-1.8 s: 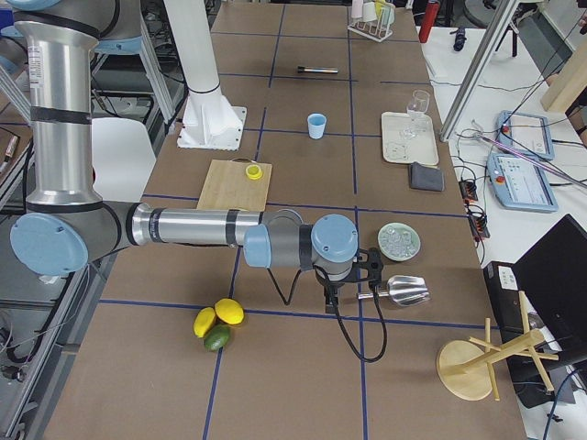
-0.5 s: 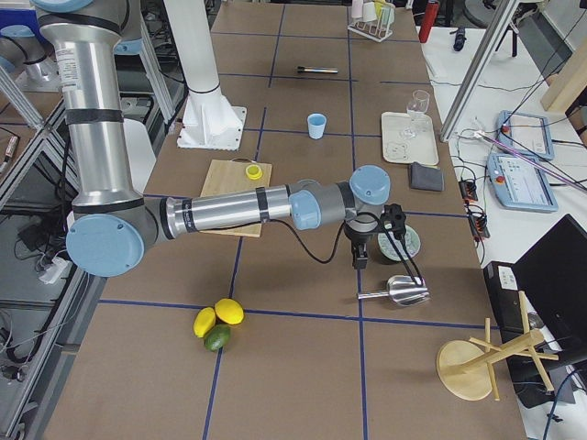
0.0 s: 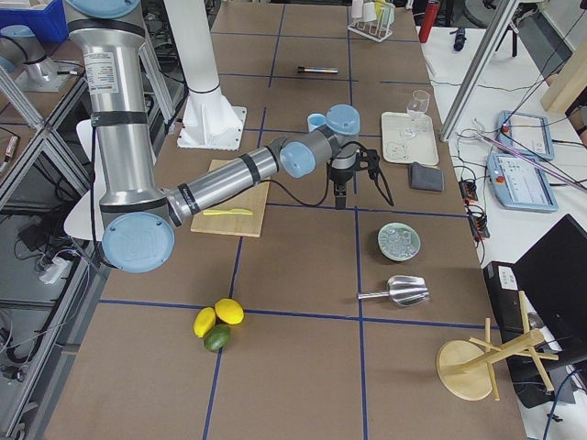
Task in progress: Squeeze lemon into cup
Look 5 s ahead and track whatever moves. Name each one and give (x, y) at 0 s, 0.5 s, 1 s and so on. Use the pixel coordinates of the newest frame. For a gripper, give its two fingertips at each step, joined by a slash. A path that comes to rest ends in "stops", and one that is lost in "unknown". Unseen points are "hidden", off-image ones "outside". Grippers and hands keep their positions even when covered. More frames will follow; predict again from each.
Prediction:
robot's left gripper: outside (344, 7)/(340, 14) (343, 18)/(340, 25) (340, 28)/(338, 34) (339, 34)/(337, 41) stops
robot's right gripper: (338, 186)/(340, 210) (318, 156)/(317, 177) (296, 149)/(293, 169) (278, 148)/(274, 166) (267, 153)/(263, 171) (262, 158)/(258, 176) (260, 161)/(256, 178) (258, 162)/(254, 179) stops

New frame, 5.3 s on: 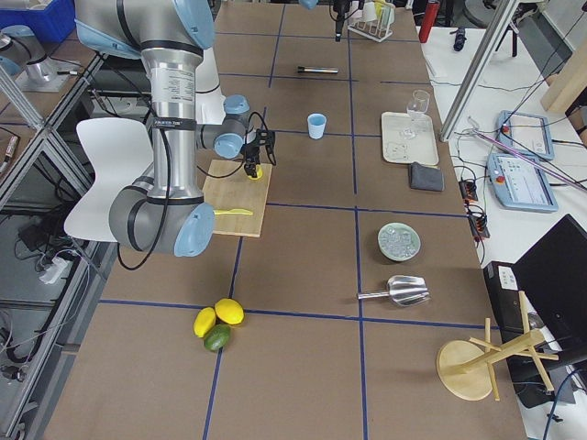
yellow lemon slice: (256, 170) (256, 166) (259, 163) (270, 155) (283, 146) (297, 132) (310, 117) (320, 113) stops
robot's right gripper: (257, 166)/(255, 178) (258, 163)/(255, 174) (260, 158)/(257, 170) (270, 156)/(267, 168) (288, 140)/(285, 150) (305, 122)/(301, 131) (315, 112)/(311, 121) (323, 111)/(320, 119) stops

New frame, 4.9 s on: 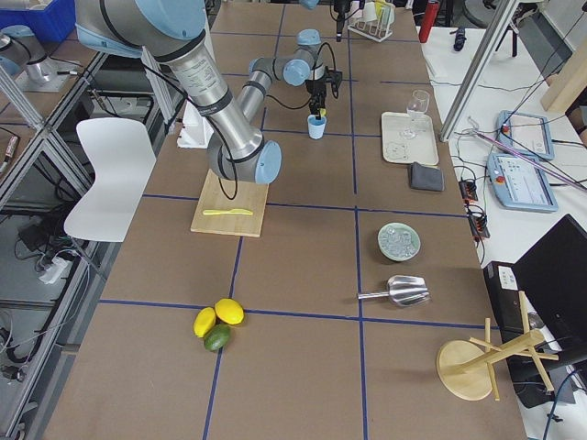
robot's left gripper: (339, 35)/(337, 41) (339, 35)/(337, 41) (338, 37)/(337, 43) (333, 44)/(332, 51) (325, 54)/(326, 62) (319, 64)/(319, 73) (318, 65)/(318, 75) (319, 65)/(320, 75) (319, 66)/(319, 75) (319, 70)/(319, 73) (321, 67)/(321, 70)
robot's right gripper: (322, 111)/(318, 120) (322, 110)/(317, 121) (326, 108)/(321, 122) (340, 119)/(336, 136) (351, 130)/(350, 149) stops

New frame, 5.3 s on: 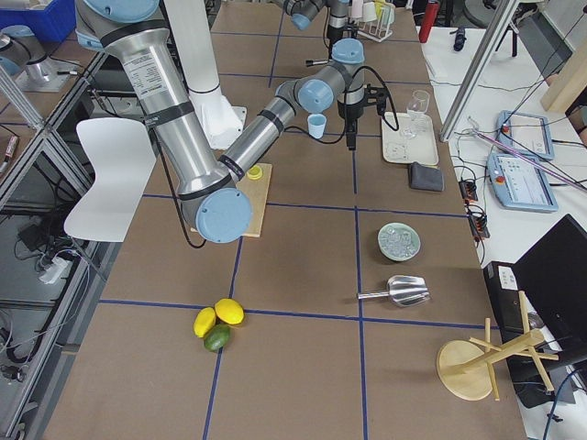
steel muddler with black tip: (326, 61) (350, 52) (360, 48) (362, 46) (362, 46) (350, 55) (337, 64) (331, 74) (325, 83) (320, 92) (320, 97)
robot's left gripper: (328, 62)/(328, 65) (352, 50)/(352, 53) (361, 52)/(361, 55) (374, 40)/(373, 43) (367, 42)/(365, 44) (359, 47)/(357, 49) (344, 60)/(341, 63) (333, 72)/(330, 75) (327, 81)/(324, 84) (325, 89)/(323, 93) (325, 94)/(323, 97)
robot's right gripper: (352, 130)/(352, 150) (352, 131)/(351, 151) (350, 137)/(348, 157) (349, 152)/(349, 173) (348, 193)/(351, 218) (344, 243)/(351, 273) (336, 266)/(341, 298) stops

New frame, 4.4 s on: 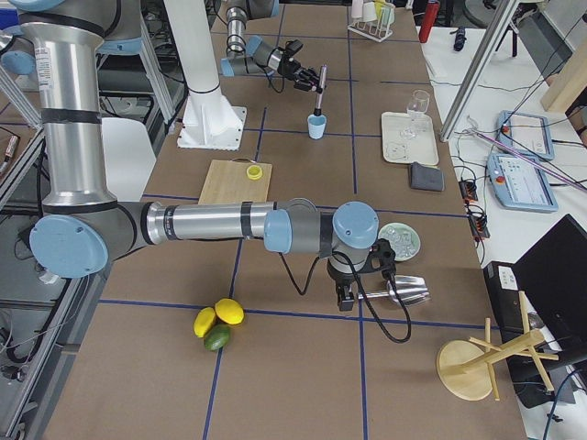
steel muddler with black tip: (320, 91) (320, 96) (320, 101) (320, 100) (320, 100) (320, 98) (324, 85) (327, 72) (330, 60) (321, 61) (316, 60)
robot's left gripper: (325, 88)/(323, 91) (325, 93)/(323, 96) (325, 98)/(323, 102) (325, 103)/(322, 106) (325, 104)/(322, 108) (325, 96)/(322, 100) (329, 74)/(326, 77) (337, 63)/(333, 66) (335, 57)/(331, 60) (329, 59)/(326, 61) (318, 61)/(316, 63)
robot's right gripper: (336, 270)/(341, 303) (337, 269)/(342, 302) (337, 268)/(342, 301) (337, 268)/(343, 301) (338, 268)/(343, 300) (339, 264)/(345, 296) (343, 259)/(350, 292) stops

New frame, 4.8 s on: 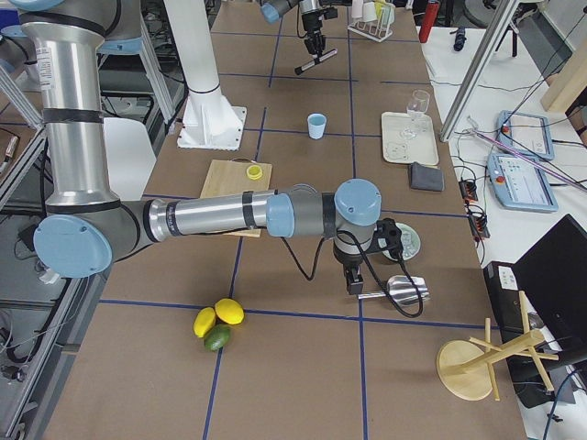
steel muddler with black tip: (316, 61) (315, 59) (315, 56) (320, 52) (324, 49) (326, 51) (326, 53) stops
robot's left gripper: (319, 63)/(316, 65) (318, 58)/(317, 60) (315, 57)/(313, 60) (316, 54)/(315, 57) (325, 48)/(325, 51) (326, 50)/(326, 54) (327, 52)/(327, 56) (328, 49)/(327, 58) (335, 38)/(334, 49) (353, 5)/(352, 15) outside

